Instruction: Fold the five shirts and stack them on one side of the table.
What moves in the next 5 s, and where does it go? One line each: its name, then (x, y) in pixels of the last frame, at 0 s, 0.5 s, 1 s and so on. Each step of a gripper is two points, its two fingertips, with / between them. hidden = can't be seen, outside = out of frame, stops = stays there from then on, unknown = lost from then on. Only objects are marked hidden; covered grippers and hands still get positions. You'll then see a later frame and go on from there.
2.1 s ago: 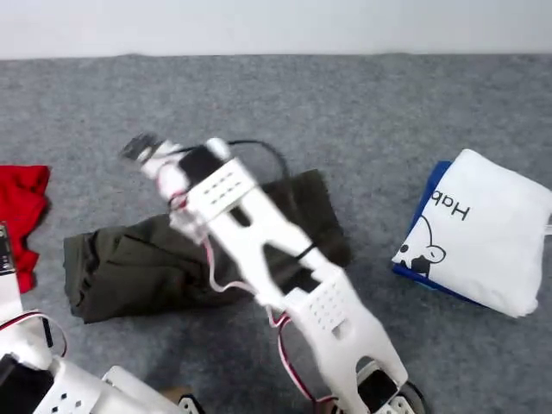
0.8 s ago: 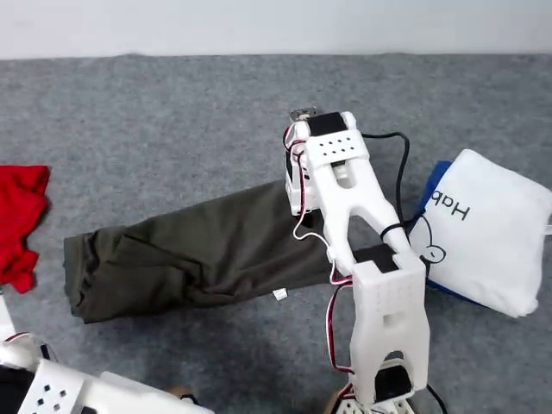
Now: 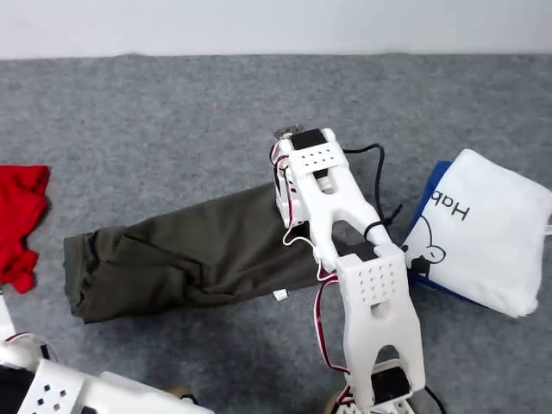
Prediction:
dark green shirt: (210, 248) (239, 242) (224, 249) (181, 263) (171, 261) (170, 261) (166, 261) (165, 262) (164, 263) (163, 264) (162, 267)
left gripper: (39, 349)/(45, 348) (36, 348)/(42, 346) (35, 346)/(41, 344) (37, 342)/(43, 341) (37, 342)/(43, 341) (37, 342)/(43, 341) (45, 353)/(51, 352) (43, 362)/(49, 362) (38, 370)/(44, 370) (32, 378)/(39, 378) (31, 380)/(38, 380)
right gripper: (307, 230)/(317, 226) (337, 209)/(346, 204) (290, 225)/(298, 220) (191, 267)/(198, 260) (135, 254)/(139, 247) (107, 257)/(113, 244) (163, 237)/(171, 225) (167, 247)/(175, 235) (152, 266)/(159, 255) (137, 284)/(144, 274) (129, 294)/(135, 284)

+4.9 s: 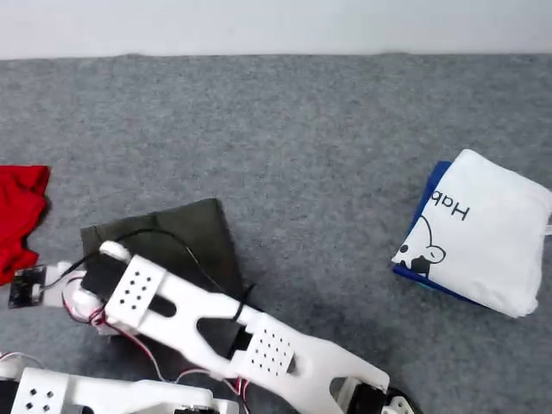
dark green shirt: (162, 267) (162, 267) (162, 267) (164, 266) (182, 247) (205, 223) (214, 214) stops
right gripper: (116, 313)/(121, 304) (179, 220)/(190, 208) (191, 220)/(208, 206) (201, 233)/(210, 225) (216, 214)/(222, 207) (232, 187)/(236, 179) (233, 174)/(241, 159) (213, 222)/(222, 208) (192, 265)/(198, 251) (196, 290)/(200, 279) (201, 278)/(206, 268)

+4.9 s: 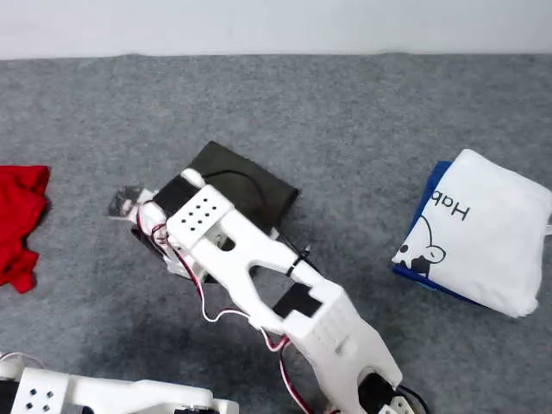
right gripper: (199, 275)/(204, 265) (206, 289)/(211, 280) (201, 282)/(206, 272) (205, 266)/(210, 257) (216, 246)/(222, 237) (232, 259)/(238, 251) (210, 248)/(217, 241) (231, 232)/(248, 228) (222, 229)/(248, 228) (212, 235)/(235, 237) (227, 223)/(237, 226)

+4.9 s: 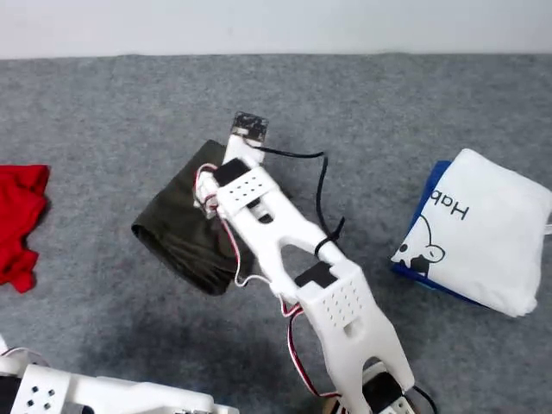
dark green shirt: (216, 216) (228, 220) (260, 221) (348, 215) (434, 210) (472, 216) (477, 224) stops
left gripper: (33, 374)/(40, 374) (33, 374)/(40, 374) (33, 371)/(40, 370) (35, 359)/(41, 357) (37, 355)/(43, 354) (37, 355)/(43, 354) (39, 353)/(45, 351) (41, 349)/(47, 348) (21, 332)/(27, 330) (5, 283)/(13, 284) (2, 229)/(17, 233)
right gripper: (226, 225)/(236, 228) (233, 213)/(243, 214) (258, 200)/(267, 199) (339, 190)/(349, 188) (440, 200)/(449, 198) (489, 206)/(499, 204) (499, 202)/(515, 199) (450, 195)/(471, 188) (392, 212)/(411, 202) (379, 231)/(398, 222) (379, 250)/(398, 241)

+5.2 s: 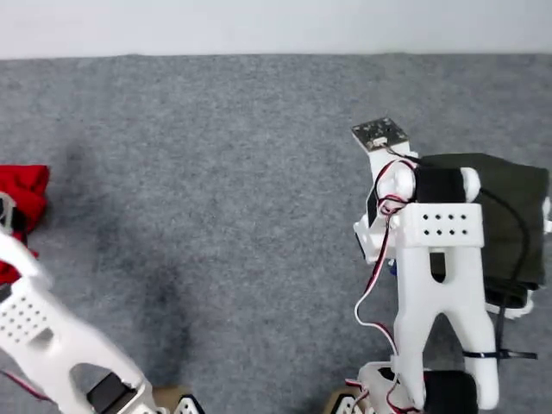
red shirt: (17, 223) (17, 221) (17, 217) (68, 195) (155, 202) (172, 205) (179, 206) stops
left gripper: (2, 211)/(21, 217) (19, 198)/(34, 201) (17, 162)/(24, 164) (118, 119)/(126, 121) (234, 157)/(244, 161) (184, 179)/(200, 185) (85, 219)/(105, 225) (47, 245)/(66, 252) (54, 257)/(67, 264) (55, 261)/(64, 266) (57, 269)/(64, 273)
right gripper: (379, 256)/(398, 248) (379, 258)/(398, 249) (379, 258)/(398, 249) (379, 258)/(397, 249) (379, 258)/(397, 249) (379, 258)/(397, 249) (379, 258)/(397, 249) (379, 258)/(397, 249) (366, 261)/(384, 252) (333, 251)/(353, 240) (303, 230)/(319, 219)

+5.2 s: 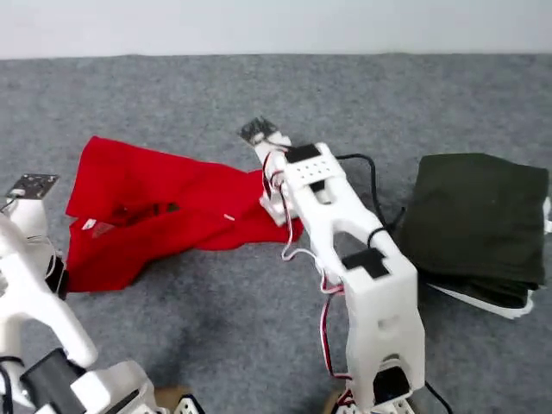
red shirt: (178, 210) (172, 208) (172, 208) (170, 206) (165, 204) (165, 204) (165, 204) (168, 199) (172, 178) (191, 154) (203, 142)
left gripper: (60, 274)/(66, 279) (64, 278)/(71, 282) (64, 278)/(71, 282) (64, 278)/(71, 282) (64, 277)/(71, 281) (64, 276)/(71, 280) (64, 276)/(71, 280) (63, 259)/(70, 263) (45, 201)/(53, 205) (11, 123)/(16, 126) (0, 78)/(0, 81)
right gripper: (294, 221)/(306, 211) (303, 160)/(311, 154) (289, 201)/(306, 190) (267, 220)/(280, 209) (247, 201)/(256, 192) (244, 208)/(256, 196) (248, 207)/(255, 199) (268, 184)/(276, 178) (295, 126)/(303, 120) (345, 78)/(356, 72) (379, 72)/(391, 66)

